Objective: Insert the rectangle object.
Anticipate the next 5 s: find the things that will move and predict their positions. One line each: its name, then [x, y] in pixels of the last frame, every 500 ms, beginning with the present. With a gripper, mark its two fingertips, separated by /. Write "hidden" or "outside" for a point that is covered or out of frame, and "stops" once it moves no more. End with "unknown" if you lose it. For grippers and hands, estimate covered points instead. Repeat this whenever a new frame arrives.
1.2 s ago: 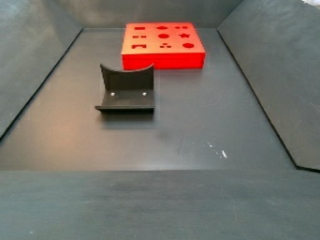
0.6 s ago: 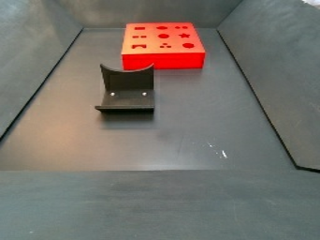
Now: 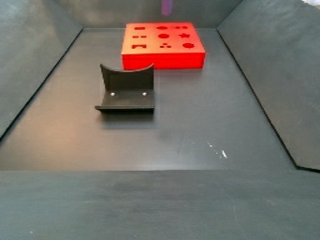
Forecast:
purple rectangular peg: [167, 4] [163, 7] [154, 11] [150, 9] [150, 8] [150, 9] [147, 10] [143, 11] [141, 13] [139, 15] [139, 16]
robot gripper: outside outside [158, 2]/[151, 1] outside outside outside [145, 1]/[145, 0] [143, 2]/[144, 1] [140, 4]/[141, 3] [137, 7]/[139, 4] [137, 8]/[139, 6]

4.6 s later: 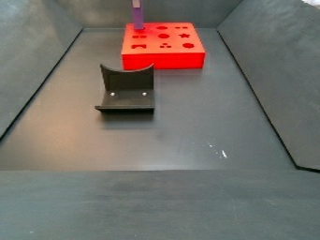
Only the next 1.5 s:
purple rectangular peg: [138, 15] [139, 16] [139, 19] [138, 23]
robot gripper: [137, 7]/[138, 5] [138, 8]/[139, 6] [138, 14]/[139, 11] [137, 22]/[139, 19]

